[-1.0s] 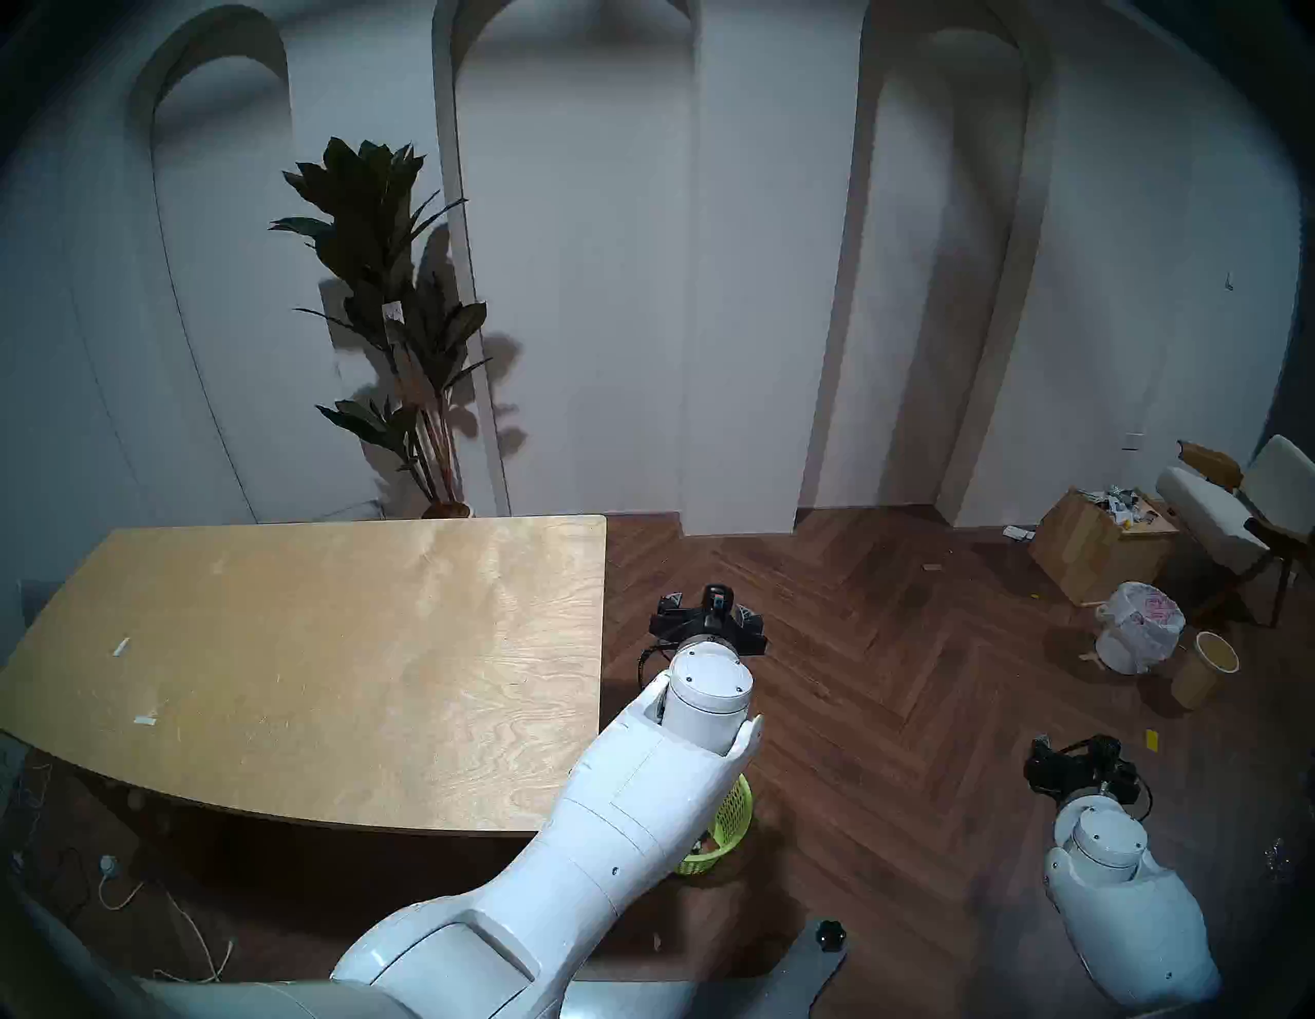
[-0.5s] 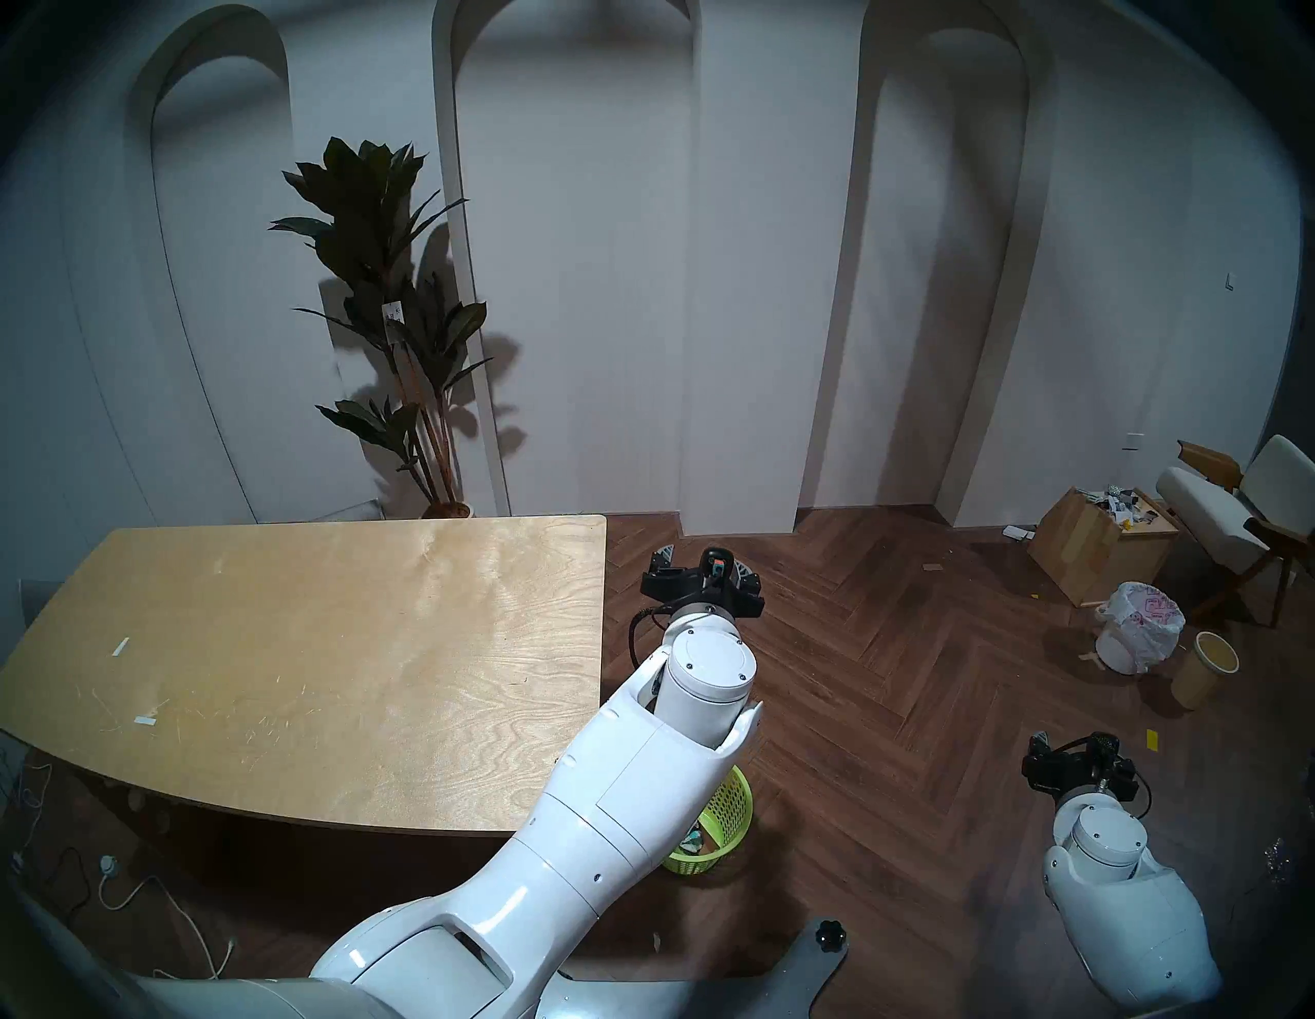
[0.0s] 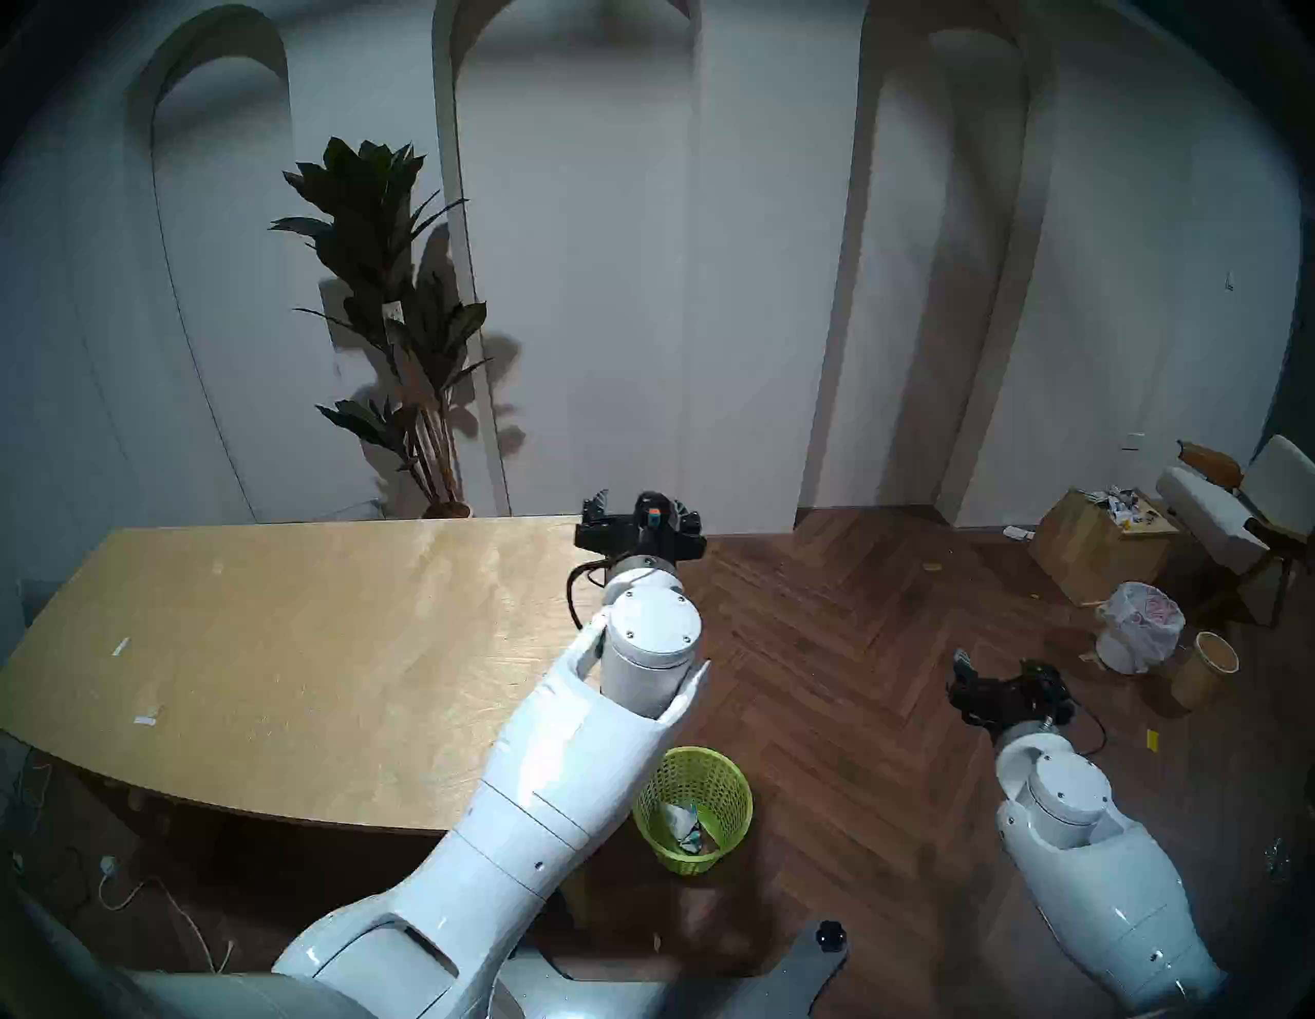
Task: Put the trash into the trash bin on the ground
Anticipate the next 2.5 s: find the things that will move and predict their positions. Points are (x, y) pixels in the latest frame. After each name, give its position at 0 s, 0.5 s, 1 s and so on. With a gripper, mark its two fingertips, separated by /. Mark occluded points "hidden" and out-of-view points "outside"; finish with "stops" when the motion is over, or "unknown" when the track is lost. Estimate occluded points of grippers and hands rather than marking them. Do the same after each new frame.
robot's left gripper: (609, 486)/(668, 494) (489, 474)/(552, 479) (480, 476)/(547, 485) (485, 501)/(549, 518) (468, 523)/(526, 539) (468, 505)/(528, 522)
robot's right gripper: (1021, 662)/(963, 651) (920, 594)/(863, 590) (870, 574)/(814, 572) (854, 565)/(799, 563) (849, 547)/(793, 545) (850, 535)/(794, 532)

